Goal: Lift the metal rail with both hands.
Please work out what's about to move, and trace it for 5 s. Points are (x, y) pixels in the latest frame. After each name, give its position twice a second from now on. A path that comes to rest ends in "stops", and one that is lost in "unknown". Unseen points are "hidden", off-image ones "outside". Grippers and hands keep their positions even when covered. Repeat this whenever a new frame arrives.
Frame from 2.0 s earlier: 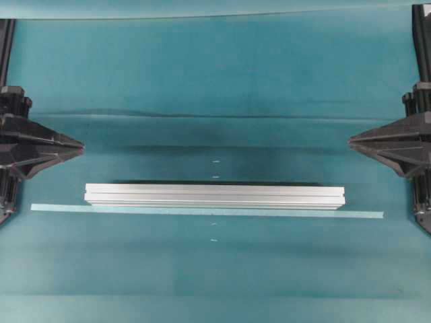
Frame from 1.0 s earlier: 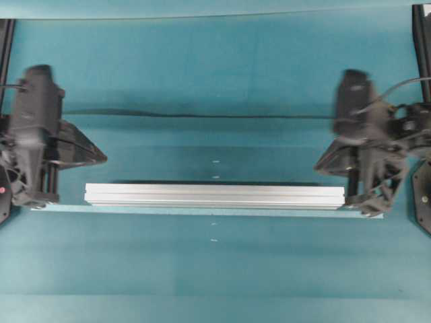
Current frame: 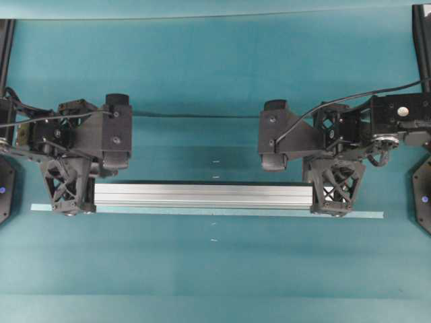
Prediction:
silver metal rail: (215, 196) (215, 196) (215, 196) (215, 196) (215, 196) (215, 196) (215, 196) (216, 195) (216, 194) (218, 180) (219, 159)
robot's left gripper: (108, 170) (107, 177) (113, 182) (126, 189) (132, 187) (131, 190) (133, 191) (132, 197) (131, 195) (119, 176) (107, 158)
robot's right gripper: (309, 173) (307, 176) (304, 180) (301, 189) (298, 193) (298, 195) (297, 195) (297, 196) (299, 196) (317, 181) (329, 164)

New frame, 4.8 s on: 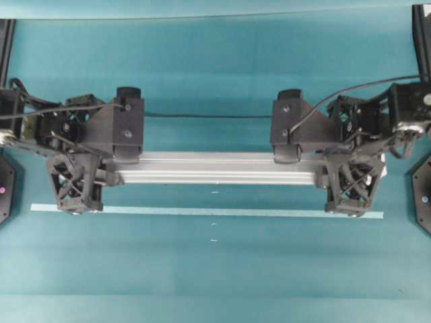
silver metal rail: (219, 168) (219, 148) (219, 130) (218, 118) (219, 115) (221, 128) (222, 155) (219, 172) (217, 185) (215, 192) (214, 195)
robot's left gripper: (112, 166) (102, 148) (79, 126) (65, 113) (68, 112) (77, 122) (102, 151) (111, 167) (120, 179) (124, 186) (127, 191)
robot's right gripper: (325, 173) (341, 153) (363, 138) (368, 125) (369, 124) (363, 135) (332, 164) (314, 178) (302, 194) (296, 199) (294, 203)

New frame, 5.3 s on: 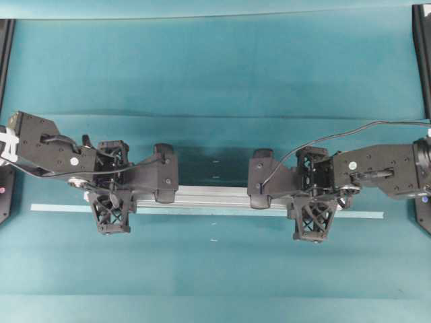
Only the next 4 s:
robot's left gripper: (127, 194) (129, 195) (129, 195) (135, 196) (135, 195) (126, 187) (107, 169) (86, 150) (62, 138)
robot's right gripper: (294, 203) (293, 201) (293, 199) (292, 199) (287, 196) (284, 182) (298, 153) (334, 142) (366, 133)

